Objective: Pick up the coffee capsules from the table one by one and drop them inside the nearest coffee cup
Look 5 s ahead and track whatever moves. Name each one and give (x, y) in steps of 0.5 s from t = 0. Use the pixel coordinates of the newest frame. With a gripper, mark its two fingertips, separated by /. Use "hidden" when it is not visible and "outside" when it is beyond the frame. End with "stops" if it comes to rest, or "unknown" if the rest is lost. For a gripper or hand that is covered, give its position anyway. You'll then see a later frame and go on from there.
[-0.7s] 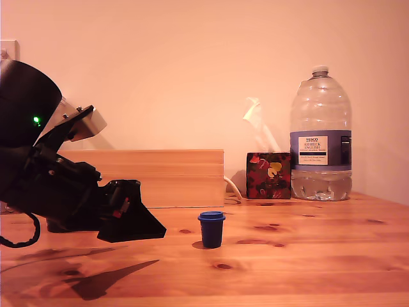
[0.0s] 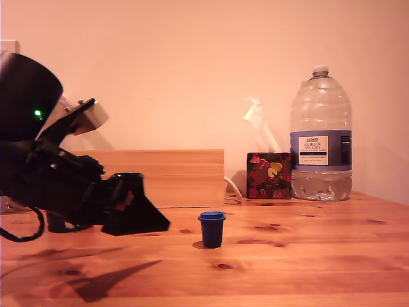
blue coffee capsule: (212, 230) (212, 230) (212, 230) (212, 230) (212, 230) (211, 229) (208, 225) (187, 188) (140, 155) (89, 141) (44, 127)
black robot gripper: (169, 228)/(167, 224) (190, 232)/(181, 226) (210, 235)/(194, 228) (231, 239)/(208, 230) (226, 241)/(209, 233) (221, 242)/(210, 234) (218, 238)/(209, 232) (197, 200)/(194, 195) (146, 168)/(149, 163) (94, 155)/(99, 150) (49, 142)/(55, 137)

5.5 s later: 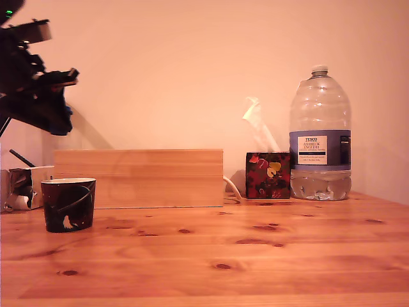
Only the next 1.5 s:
blue coffee capsule: (61, 120) (65, 147) (66, 162) hidden
black robot gripper: (65, 134)/(72, 129) (65, 160)/(75, 154) (60, 169)/(77, 164) (57, 166)/(72, 164)

